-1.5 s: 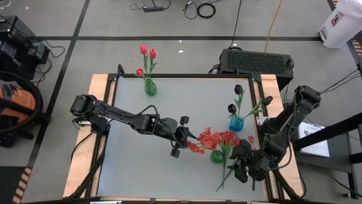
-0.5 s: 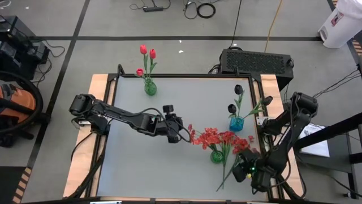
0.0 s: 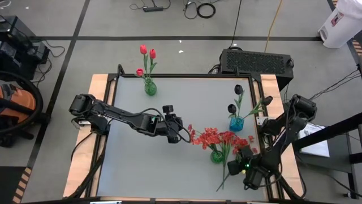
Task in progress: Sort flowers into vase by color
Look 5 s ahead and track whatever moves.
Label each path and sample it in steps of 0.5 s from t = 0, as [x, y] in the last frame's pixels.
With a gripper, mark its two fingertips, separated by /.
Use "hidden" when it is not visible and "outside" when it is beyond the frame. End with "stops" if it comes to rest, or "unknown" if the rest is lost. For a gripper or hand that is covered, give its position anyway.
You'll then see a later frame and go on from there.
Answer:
red blossom sprig with long stem: [237, 158] [238, 158] [238, 159] [239, 159] [239, 159] [238, 159] [244, 151] [243, 147] [239, 150] [235, 153] [242, 160]
robot's left gripper: [181, 117]/[182, 122] [181, 118]/[182, 123] [184, 117]/[184, 122] [184, 117]/[184, 122] [184, 117]/[184, 122] [184, 117]/[184, 122] [184, 117]/[184, 122] [184, 117]/[184, 122] [185, 117]/[185, 122] [188, 118]/[189, 123] [186, 121]/[187, 126]
robot's right gripper: [233, 166]/[240, 164] [234, 163]/[242, 163] [233, 162]/[241, 162] [236, 165]/[244, 165] [238, 165]/[242, 165] [241, 163]/[242, 163] [250, 158]/[250, 158] [249, 152]/[249, 152] [249, 160]/[249, 160] [240, 159]/[240, 159] [238, 160]/[238, 160]

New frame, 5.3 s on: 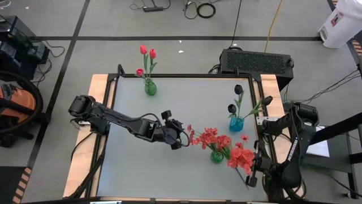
red blossom sprig with long stem: [242, 159] [235, 147] [235, 145] [234, 143] [232, 142] [230, 143] [228, 144] [226, 146] [223, 148] [221, 148] [220, 147]
robot's right gripper: [235, 156]/[235, 156] [230, 147]/[230, 147] [229, 141]/[229, 141] [228, 144]/[228, 144] [226, 143]/[226, 143] [224, 145]/[224, 145] [224, 145]/[224, 145] [223, 147]/[223, 147] [221, 149]/[221, 149] [221, 151]/[222, 148] [223, 153]/[226, 145]

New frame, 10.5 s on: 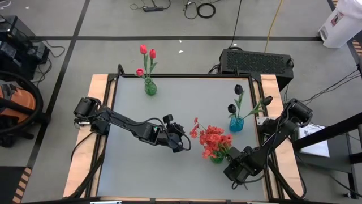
red blossom sprig with long stem: [214, 146] [214, 146] [214, 146] [214, 146] [213, 146] [213, 146] [211, 146] [208, 147] stops
red blossom sprig with green leaves: [229, 156] [229, 156] [229, 154] [233, 152] [237, 152] [242, 152] [239, 153] [245, 164] [237, 169] [237, 161] [236, 155]
robot's right gripper: [232, 167]/[237, 162] [233, 166]/[236, 163] [234, 164]/[234, 164] [240, 158]/[240, 158] [252, 157]/[252, 157] [253, 162]/[253, 162] [245, 163]/[245, 163] [243, 167]/[243, 167] [231, 166]/[231, 166] [234, 160]/[234, 160] [235, 151]/[235, 151]

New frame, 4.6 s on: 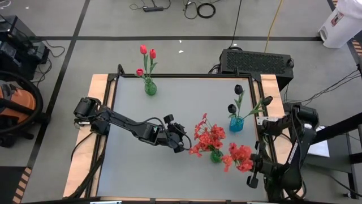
red blossom sprig with green leaves: [239, 159] [235, 154] [231, 149] [229, 147] [225, 146] [223, 147] [219, 149] [216, 149] stops
robot's right gripper: [236, 157]/[236, 157] [233, 150]/[233, 150] [228, 150]/[228, 150] [226, 152]/[226, 152] [223, 148]/[223, 148] [221, 151]/[221, 151] [220, 153]/[220, 153] [219, 155]/[219, 155] [219, 155]/[219, 155] [218, 160]/[221, 152] [221, 165]/[224, 154]

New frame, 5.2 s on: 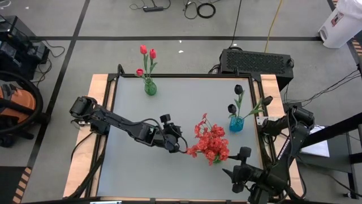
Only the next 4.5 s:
robot's left gripper: [181, 127]/[182, 132] [170, 133]/[171, 138] [156, 148]/[156, 154] [150, 156]/[149, 162] [151, 155]/[150, 162] [152, 151]/[151, 158] [152, 148]/[151, 154] [145, 146]/[143, 151] [138, 151]/[135, 156] [138, 151]/[135, 155]
robot's right gripper: [223, 168]/[226, 156] [234, 185]/[234, 171] outside/[246, 190] outside outside outside outside outside outside [257, 195]/[243, 186]

